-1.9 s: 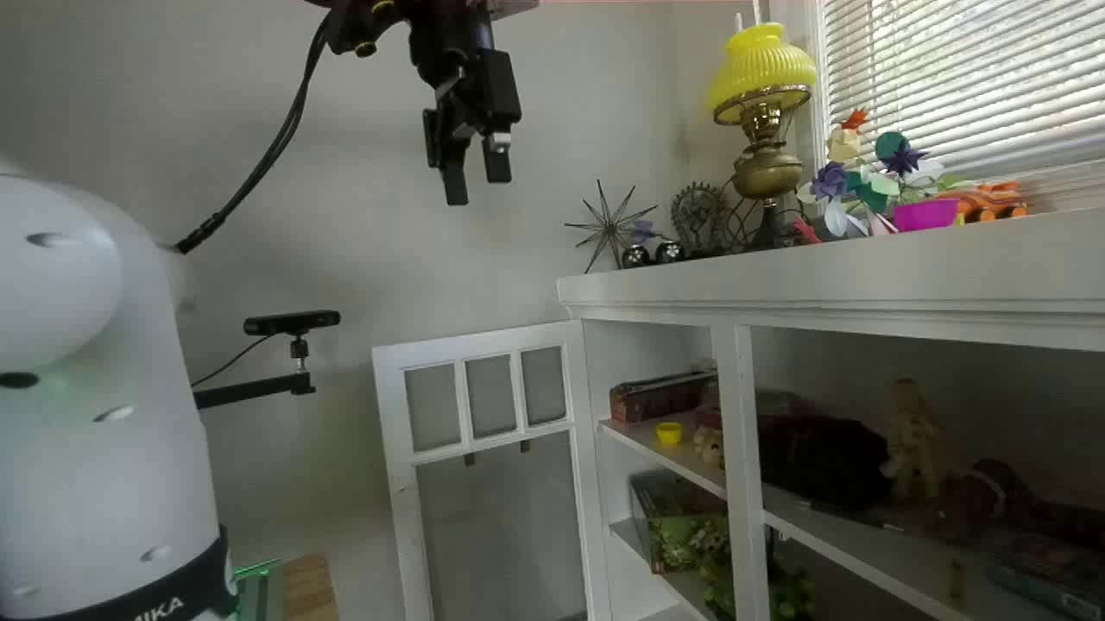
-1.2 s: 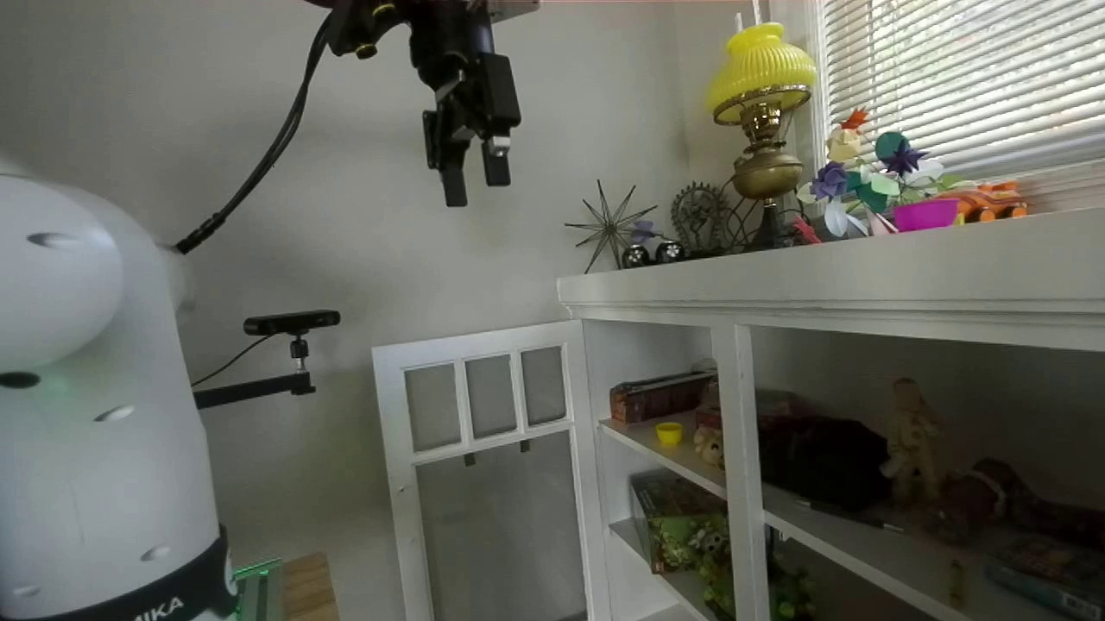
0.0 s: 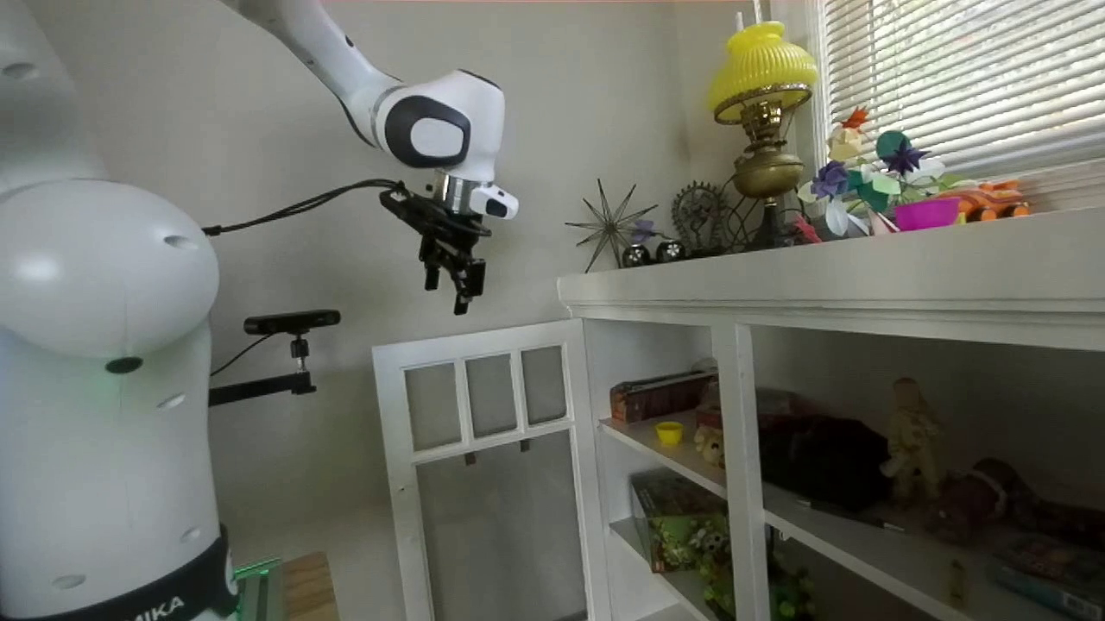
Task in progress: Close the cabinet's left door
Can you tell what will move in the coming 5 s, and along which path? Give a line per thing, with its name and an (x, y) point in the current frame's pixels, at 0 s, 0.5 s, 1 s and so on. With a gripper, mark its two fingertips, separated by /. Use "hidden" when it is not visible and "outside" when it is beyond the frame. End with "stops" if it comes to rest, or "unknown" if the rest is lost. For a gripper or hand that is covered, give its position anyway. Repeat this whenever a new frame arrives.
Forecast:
white glass-paned cabinet door: (489, 480) (489, 480) (489, 480) (489, 480) (489, 480) (490, 480) (490, 480) (495, 482) (502, 483) (514, 484) (533, 485)
gripper: (460, 314)/(433, 292) (454, 348)/(430, 328) (463, 346)/(443, 325) (460, 349)/(443, 328) (460, 357)/(444, 337) (462, 360)/(445, 342) (468, 356)/(448, 340) (469, 365)/(448, 351) (483, 363)/(460, 355) (495, 360)/(472, 355) (517, 359)/(495, 355)

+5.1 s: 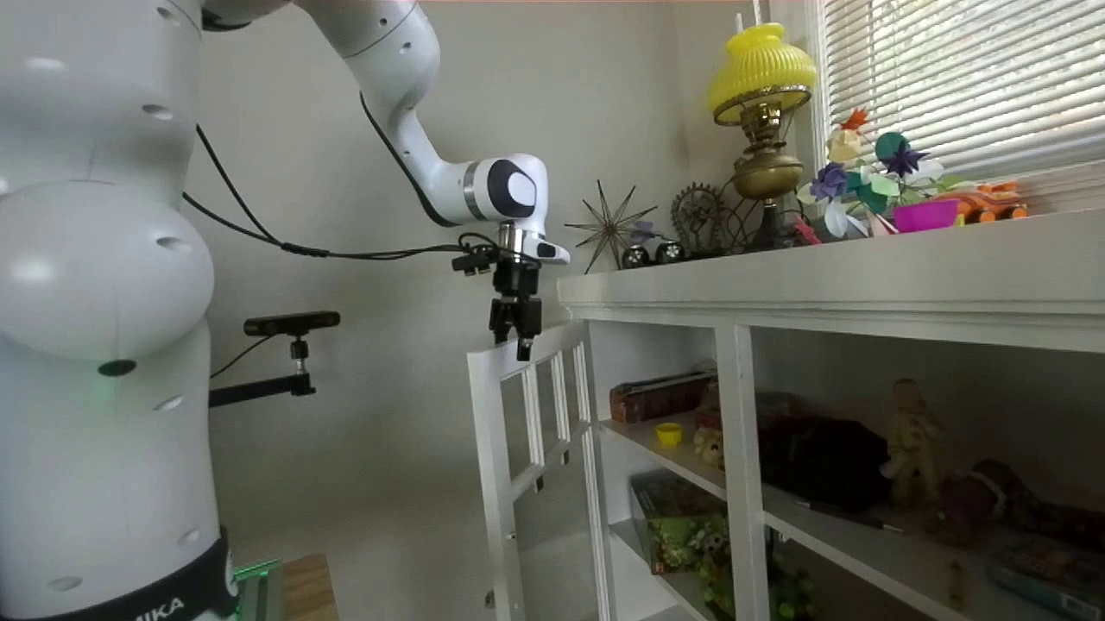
white glass-paned cabinet door: (539, 485) (561, 483) (575, 481) (593, 480) (607, 480) (624, 480) (637, 480) (644, 480) (650, 480) stops
gripper: (524, 359)/(503, 355) (546, 365)/(525, 360) (563, 369)/(540, 364) (595, 367)/(570, 362) (623, 365)/(596, 358) (654, 368)/(625, 364) (677, 366)/(649, 358) (685, 359)/(654, 353) (699, 355)/(661, 356) (716, 345)/(677, 351) (725, 338)/(686, 350)

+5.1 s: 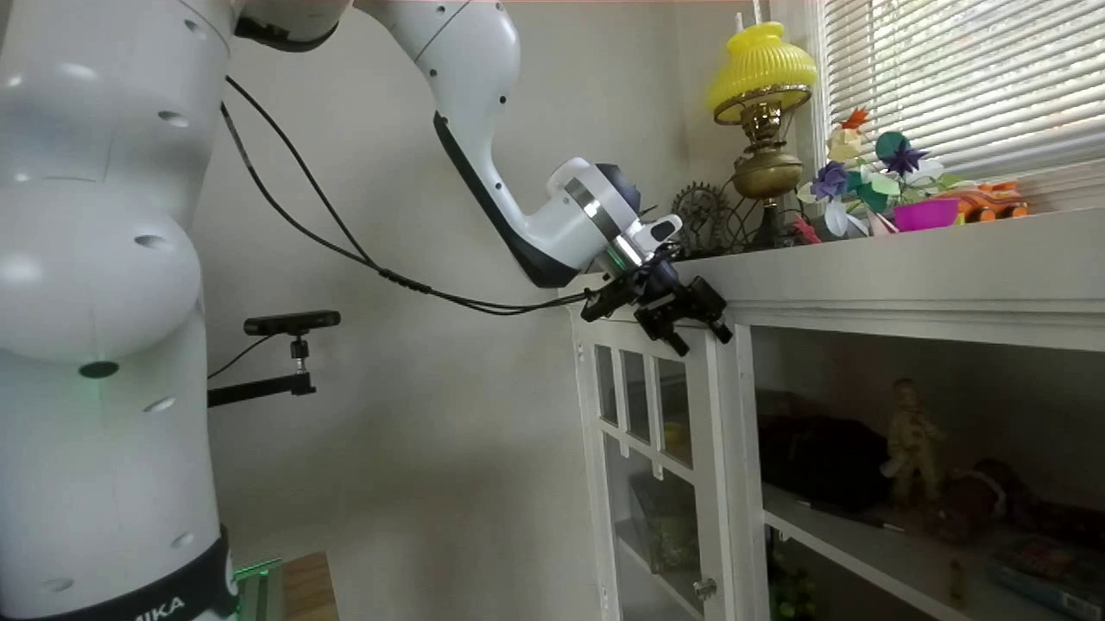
gripper: (725, 339)/(686, 351) (729, 341)/(689, 361) (676, 379)/(639, 386) (649, 361)/(615, 366) (668, 348)/(647, 353) (673, 342)/(673, 342) (687, 349)/(687, 349) (693, 354)/(693, 354) (678, 368)/(677, 369) (587, 433)/(587, 433) (516, 492)/(516, 492)

